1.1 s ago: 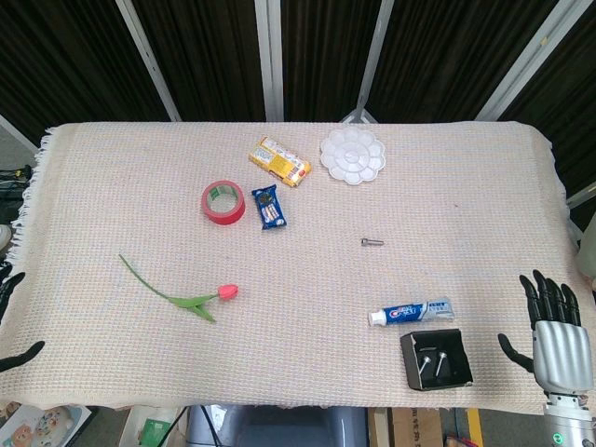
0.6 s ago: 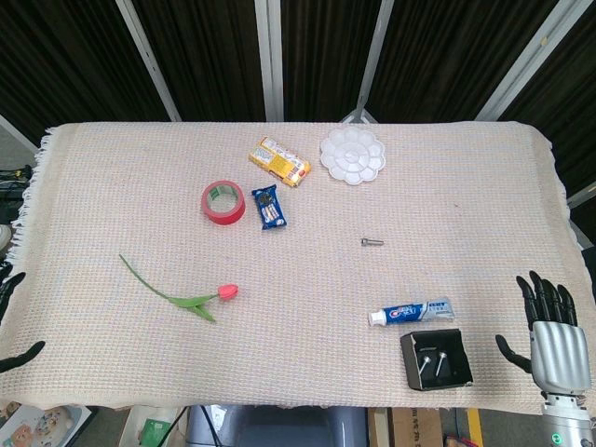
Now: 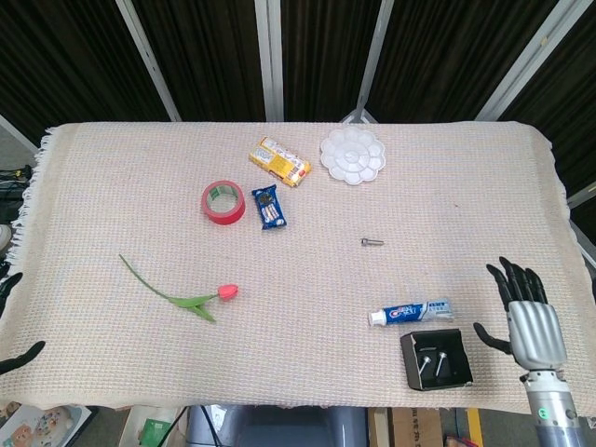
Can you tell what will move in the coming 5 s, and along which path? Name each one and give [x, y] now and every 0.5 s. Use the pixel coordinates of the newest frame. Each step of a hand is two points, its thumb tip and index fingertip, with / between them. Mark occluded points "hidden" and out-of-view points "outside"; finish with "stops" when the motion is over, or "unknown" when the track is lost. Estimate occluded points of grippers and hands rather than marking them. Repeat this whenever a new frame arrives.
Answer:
right robot hand: [476, 325]/[488, 265] [426, 270]/[430, 227] [389, 250]/[394, 219] [384, 254]/[387, 229] [375, 253]/[379, 233] [377, 250]/[381, 237] [375, 248]/[379, 239] [375, 247]/[379, 241] [379, 248]/[382, 242] stops

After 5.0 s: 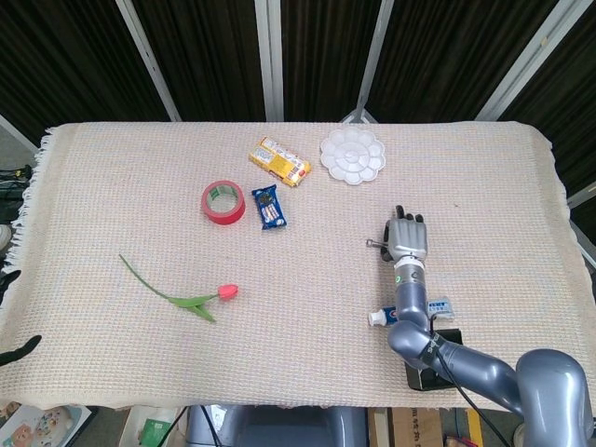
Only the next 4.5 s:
silver bolt: [376, 244] [376, 245] [376, 245] [371, 243] [368, 240] stops
right robot hand: [383, 249]/[385, 242] [385, 250]/[386, 244] [384, 250]/[386, 244] [380, 248]/[382, 241] [372, 243]/[374, 236] [369, 241]/[371, 234] [366, 239]/[368, 224] [368, 240]/[369, 221] [394, 242]/[395, 207] [446, 263]/[453, 214]

